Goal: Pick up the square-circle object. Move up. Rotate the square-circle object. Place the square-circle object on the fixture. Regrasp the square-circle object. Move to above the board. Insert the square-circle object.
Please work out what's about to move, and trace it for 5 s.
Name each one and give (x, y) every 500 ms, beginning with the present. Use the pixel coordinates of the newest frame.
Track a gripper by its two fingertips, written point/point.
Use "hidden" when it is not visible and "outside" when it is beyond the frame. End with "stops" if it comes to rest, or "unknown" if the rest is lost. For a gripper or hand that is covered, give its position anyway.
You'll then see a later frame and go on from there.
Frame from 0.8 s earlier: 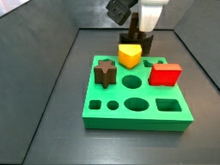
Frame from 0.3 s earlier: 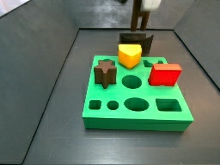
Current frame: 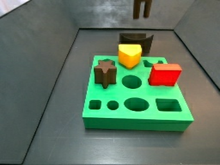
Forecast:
brown two-legged square-circle object: (143, 4) (142, 0) hidden (118, 2) (102, 5) (99, 7) (101, 8) (102, 10) (103, 19) (103, 29) (104, 41)
gripper: outside outside outside outside outside outside outside outside outside (115, 6)/(101, 0) (110, 31)/(104, 23)

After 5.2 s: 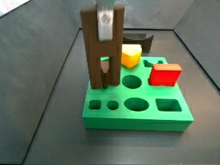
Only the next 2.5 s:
brown two-legged square-circle object: (104, 47) (100, 65) (97, 70) (100, 73) (107, 81) (112, 93)
green board with shaped holes: (135, 92) (135, 92) (135, 92) (135, 92) (138, 91) (142, 90)
red block: (165, 75) (165, 75) (165, 75) (165, 75) (166, 73) (169, 72)
gripper: (107, 41)/(104, 32) (103, 60)/(103, 49) (98, 66)/(99, 55) (99, 69)/(101, 57) (111, 77)/(112, 65) (117, 92)/(117, 79)

